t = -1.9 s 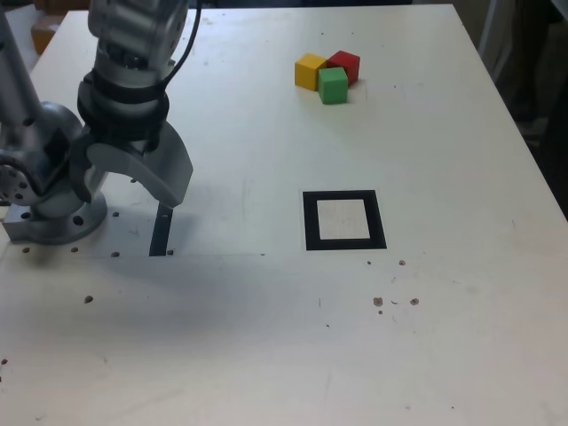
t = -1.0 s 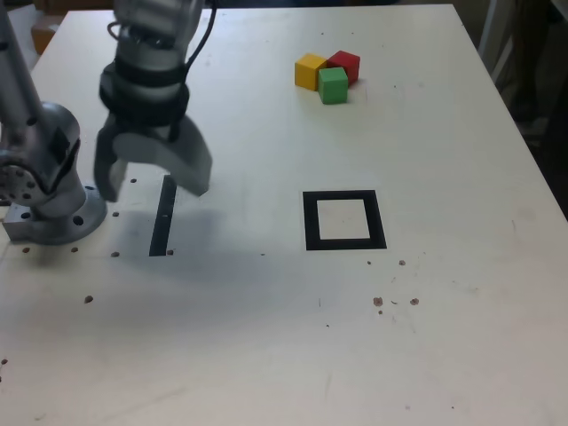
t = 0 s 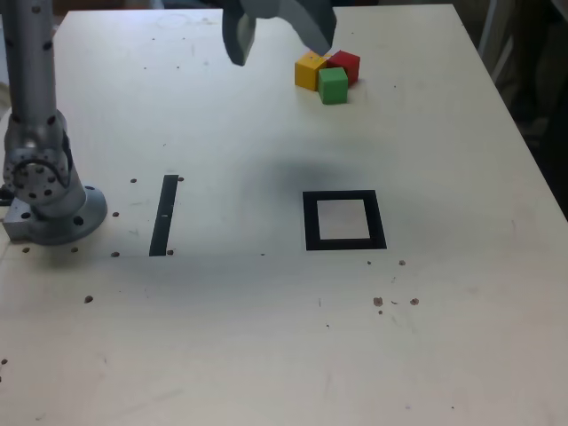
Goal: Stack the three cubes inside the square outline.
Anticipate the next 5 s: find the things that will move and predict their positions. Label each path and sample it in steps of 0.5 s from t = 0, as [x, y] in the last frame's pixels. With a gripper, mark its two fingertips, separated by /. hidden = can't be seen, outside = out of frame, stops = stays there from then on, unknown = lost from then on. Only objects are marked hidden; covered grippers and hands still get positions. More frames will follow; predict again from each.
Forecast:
gripper: [325, 73]/[250, 53] [380, 4]/outside [371, 10]/outside [377, 40]/[326, 18] [376, 68]/[327, 44] [384, 70]/[336, 47] [385, 76]/[338, 53] [373, 90]/[331, 65] [373, 89]/[338, 68] [361, 84]/[339, 72] [363, 79]/[348, 72]

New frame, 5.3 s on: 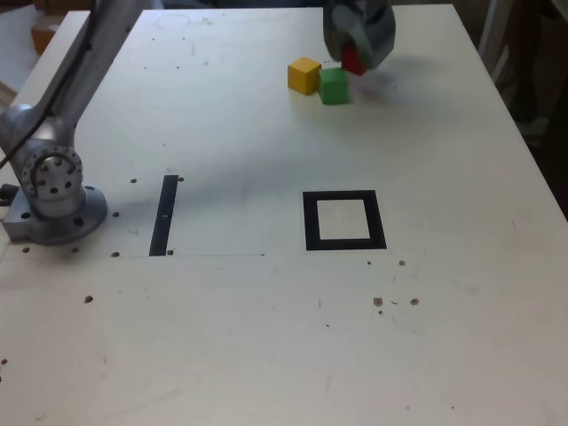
red cube: [355, 57] [368, 29] [328, 94] [325, 142] [337, 180] [340, 193] [339, 198] [339, 201] [342, 203] stops
gripper: [373, 64]/[357, 58] [388, 35]/[369, 28] [356, 92]/[334, 83] [334, 167]/[309, 161] [349, 196]/[325, 194] [350, 205]/[326, 204] [353, 206]/[326, 205] [362, 209]/[325, 208] [381, 209]/[326, 208] [389, 195]/[314, 194] [365, 139]/[292, 138]

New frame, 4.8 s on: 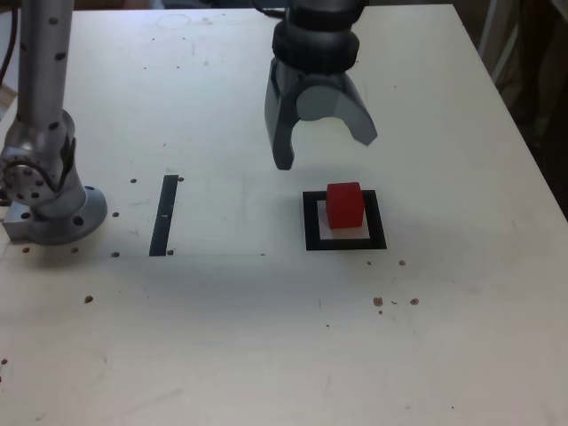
yellow cube: hidden [304, 75] [304, 75] [304, 75] [305, 76] [307, 77] [312, 76] [314, 62] [314, 71] [316, 97] [321, 128]
gripper: [362, 164]/[287, 160] [358, 85]/[292, 92] [338, 35]/[283, 50] [326, 63]/[281, 72] [317, 71]/[278, 79] [316, 83]/[288, 90] [318, 80]/[300, 86] [316, 70]/[302, 74] [321, 29]/[303, 32] [328, 82]/[304, 80] [332, 138]/[306, 136]

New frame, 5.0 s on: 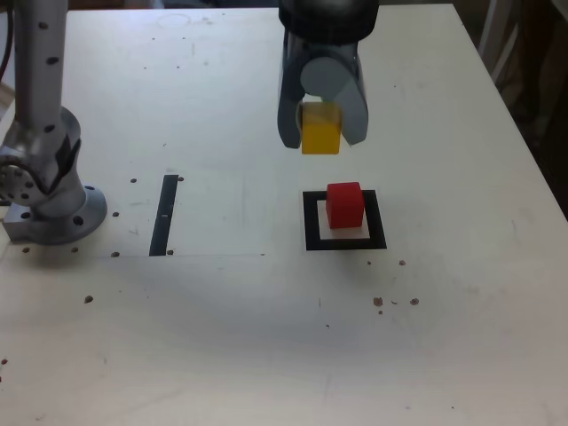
yellow cube: [321, 128] [344, 174] [343, 173] [345, 180] [347, 181] stops
gripper: [332, 138]/[306, 136] [353, 185]/[328, 182] [353, 183]/[326, 181] [354, 191]/[328, 188] [386, 193]/[328, 187] [403, 190]/[327, 183] [370, 143]/[295, 137] [350, 55]/[283, 57] [349, 76]/[290, 71] [355, 97]/[301, 91] [349, 105]/[310, 100]

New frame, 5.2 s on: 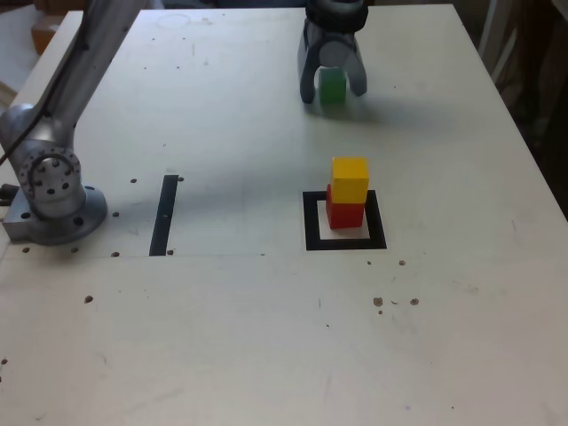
green cube: [333, 86] [333, 86] [330, 71] [331, 62] [335, 74] [335, 98] [336, 121] [343, 137] [351, 148] [356, 156] [361, 158]
gripper: [351, 102]/[315, 98] [351, 92]/[322, 89] [345, 97]/[324, 96] [343, 45]/[321, 45] [354, 90]/[326, 87] [351, 104]/[323, 101] [351, 135]/[323, 130] [361, 142]/[332, 137] [368, 161]/[338, 154] [414, 171]/[343, 156] [415, 159]/[334, 142]

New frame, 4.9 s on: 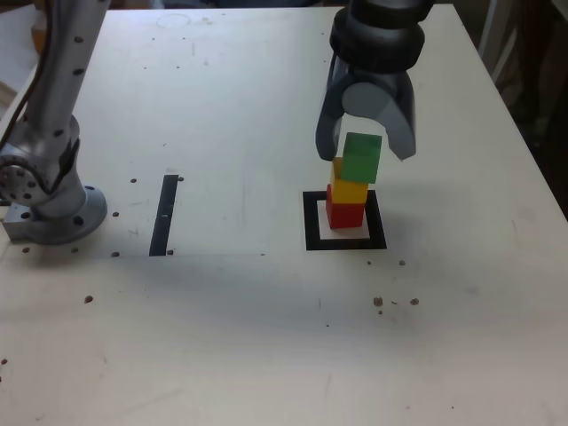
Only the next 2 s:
gripper: [417, 164]/[336, 146] [396, 119]/[305, 106] [295, 105]/[204, 92] [226, 160]/[142, 140] [225, 190]/[146, 170]

